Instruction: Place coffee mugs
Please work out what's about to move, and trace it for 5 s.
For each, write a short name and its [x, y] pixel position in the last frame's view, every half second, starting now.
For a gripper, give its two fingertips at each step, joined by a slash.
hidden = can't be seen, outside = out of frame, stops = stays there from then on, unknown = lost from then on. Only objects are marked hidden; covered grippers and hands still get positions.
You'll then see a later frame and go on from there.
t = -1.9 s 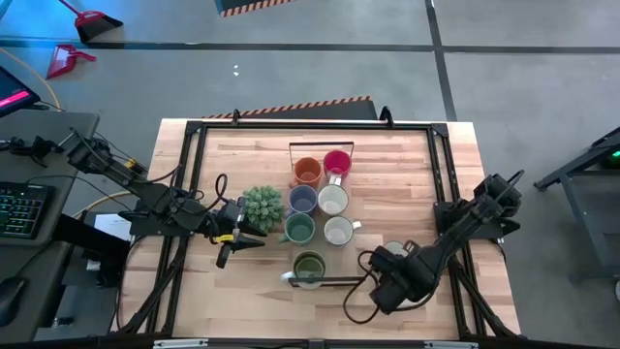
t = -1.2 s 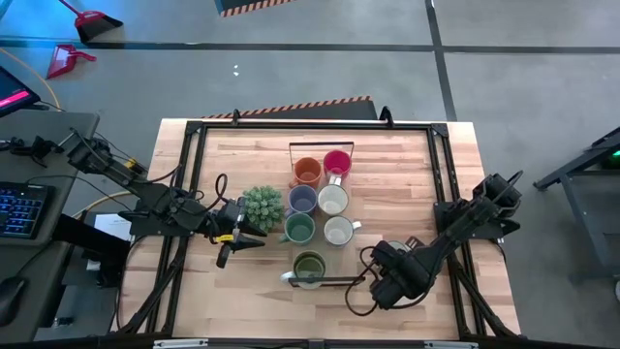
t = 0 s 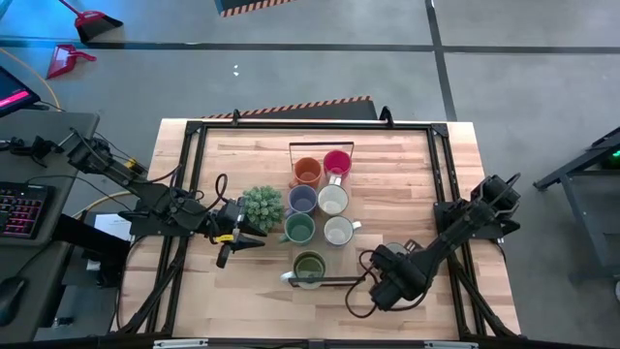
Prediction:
white mug: [393, 255] [396, 257] [390, 247] [380, 241] [365, 249] [357, 258] [353, 258] [349, 259] stops
robot's right gripper: [390, 273]/[394, 268] [395, 271]/[395, 271] [394, 258]/[394, 258] [381, 258]/[381, 258] [368, 266]/[368, 266] [361, 275]/[361, 275] [355, 272]/[355, 272] [355, 276]/[355, 276] stops

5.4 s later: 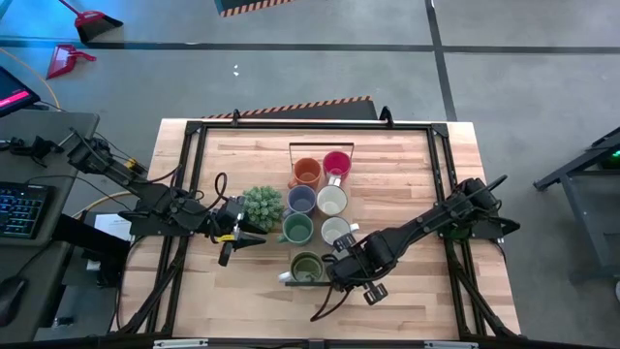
robot's left gripper: [267, 235]/[266, 242] [267, 235]/[266, 242] [267, 235]/[266, 242] [267, 235]/[266, 241] [264, 231]/[262, 237] [260, 226]/[259, 233] [270, 226]/[271, 232] [276, 228]/[277, 234] [279, 227]/[280, 231] [281, 224]/[282, 228] [284, 224]/[285, 228]
robot's right gripper: [353, 276]/[352, 274] [352, 275]/[351, 274] [353, 278]/[349, 270] [347, 281]/[343, 272] [353, 235]/[354, 225] [374, 221]/[379, 213] [376, 216]/[381, 209] [375, 221]/[379, 215] [374, 223]/[378, 217] stops

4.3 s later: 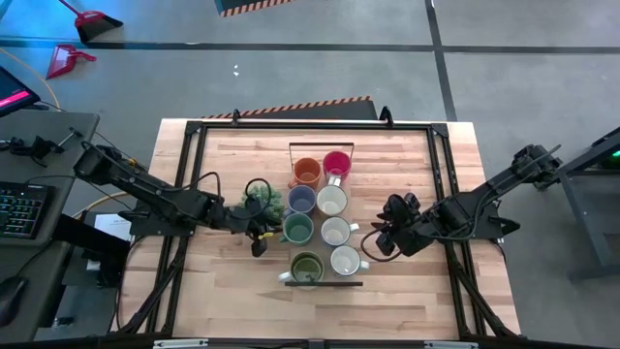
robot's left gripper: [281, 225]/[282, 229] [284, 224]/[285, 228] [284, 224]/[285, 228] [287, 225]/[288, 230] [288, 219]/[288, 223] [282, 206]/[283, 210] [280, 197]/[281, 201] [283, 196]/[284, 200] [285, 201]/[286, 205] [287, 202]/[288, 206] [281, 213]/[282, 217]

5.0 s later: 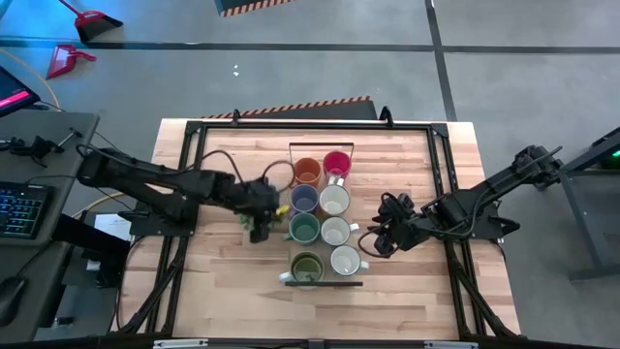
robot's left gripper: [281, 213]/[282, 217] [271, 243]/[271, 248] [274, 235]/[274, 240] [274, 234]/[275, 238] [274, 234]/[275, 239] [260, 246]/[260, 251] [250, 246]/[251, 251] stops
robot's right gripper: [368, 228]/[372, 221] [369, 232]/[372, 225] [356, 206]/[361, 201] [333, 209]/[337, 203] [330, 197]/[334, 190] [335, 203]/[339, 196] [332, 196]/[336, 190] [334, 200]/[336, 197] [340, 203]/[341, 200] stops

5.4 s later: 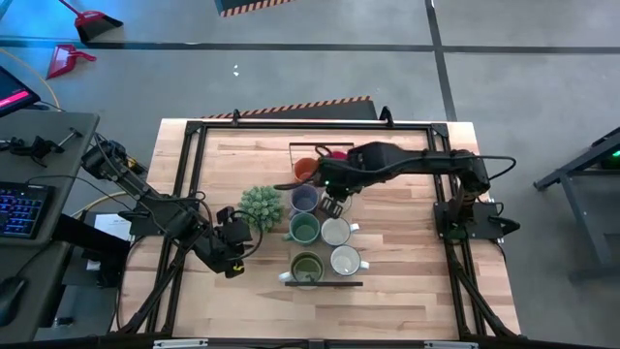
robot's right gripper: [331, 192]/[333, 190] [348, 180]/[349, 177] [372, 204]/[374, 202] [369, 248]/[370, 246] [362, 249]/[363, 247] [359, 252]/[360, 250] [357, 254]/[358, 252] [358, 251]/[360, 248] [355, 256]/[356, 254] [352, 242]/[353, 240] [341, 258]/[342, 256]

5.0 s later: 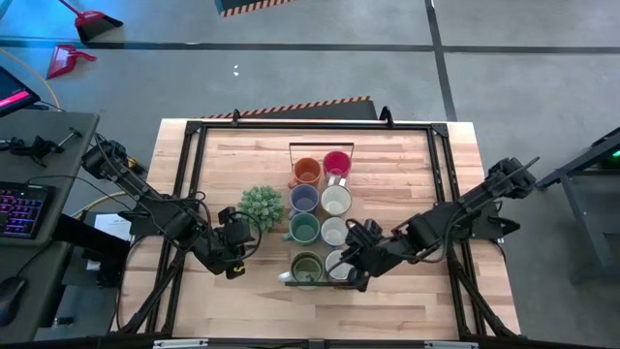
robot's left gripper: [254, 241]/[255, 246] [254, 241]/[255, 246] [253, 240]/[254, 245] [253, 240]/[254, 244] [253, 240]/[254, 244] [253, 240]/[254, 244] [252, 244]/[253, 249] [251, 246]/[252, 251] [253, 243]/[253, 248] [259, 242]/[260, 247] [260, 253]/[259, 258]
robot's right gripper: [341, 258]/[342, 256] [342, 262]/[343, 259] [341, 265]/[342, 262] [347, 262]/[349, 259] [350, 262]/[352, 259] [337, 259]/[339, 256] [349, 236]/[351, 233] [378, 213]/[381, 212] [399, 188]/[401, 186] [385, 197]/[385, 196] [376, 195]/[376, 195]

